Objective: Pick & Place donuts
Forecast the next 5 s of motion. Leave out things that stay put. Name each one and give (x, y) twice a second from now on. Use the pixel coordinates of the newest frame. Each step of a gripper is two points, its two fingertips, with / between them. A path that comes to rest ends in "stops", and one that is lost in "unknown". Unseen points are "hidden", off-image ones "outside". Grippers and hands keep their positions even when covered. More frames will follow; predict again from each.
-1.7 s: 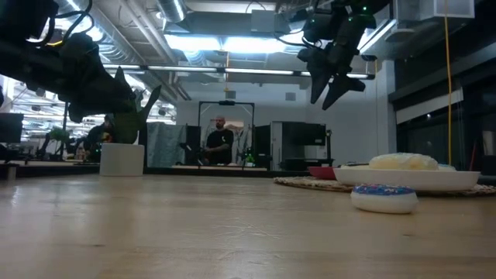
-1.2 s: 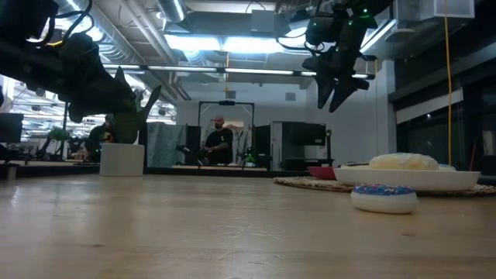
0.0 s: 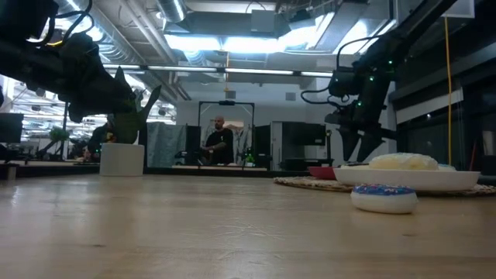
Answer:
robot's right gripper: (346, 161)/(357, 164) (347, 165)/(356, 167) (352, 169)/(353, 170) (347, 154)/(348, 154) (347, 163)/(348, 164) (348, 168)/(352, 169) (346, 168)/(357, 170) (345, 164)/(359, 167) (345, 149)/(356, 152) (336, 130)/(341, 135) (352, 115)/(343, 124)

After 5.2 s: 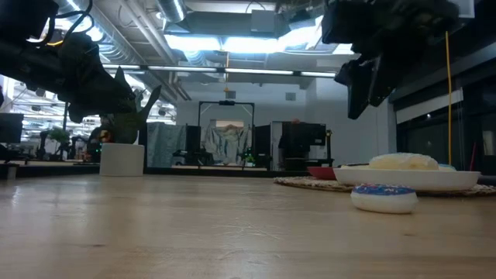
white donut with blue sprinkled icing: (384, 199) (384, 199) (384, 199) (385, 199) (368, 183) (339, 155) (305, 130) (280, 118) (274, 119) (281, 127) (293, 132)
robot's right gripper: (370, 109)/(352, 120) (429, 140)/(384, 148) (436, 182)/(383, 181) (420, 197)/(381, 192) (407, 195)/(392, 193) (372, 168)/(366, 168) (317, 126)/(314, 127) (294, 116)/(293, 117) (282, 116)/(283, 117) (288, 124)/(290, 124) (298, 129)/(300, 129)

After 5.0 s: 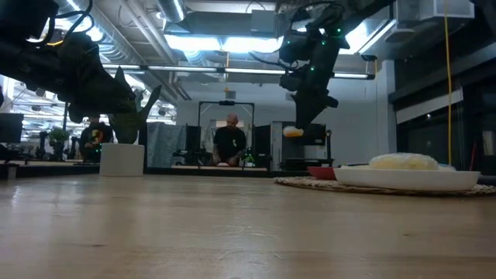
white donut with blue sprinkled icing: (293, 132) (306, 148) (319, 163) hidden hidden hidden hidden hidden hidden hidden hidden
robot's right gripper: (298, 129)/(300, 129) (313, 138)/(316, 138) (323, 159)/(325, 159) (331, 170)/(334, 170) (326, 170)/(338, 170) (322, 163)/(337, 164) (311, 131)/(323, 134) (297, 99)/(305, 104) (265, 41)/(269, 55) outside outside

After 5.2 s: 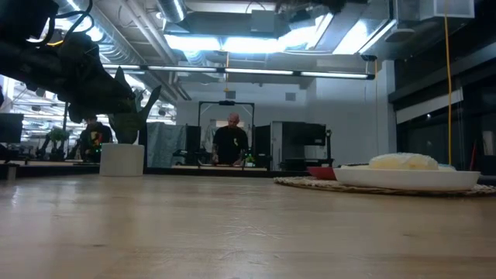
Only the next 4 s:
robot's right gripper: outside (331, 40)/(330, 50) (365, 103)/(361, 106) (373, 115)/(372, 117) (377, 117)/(375, 119) (381, 76)/(380, 84) stops

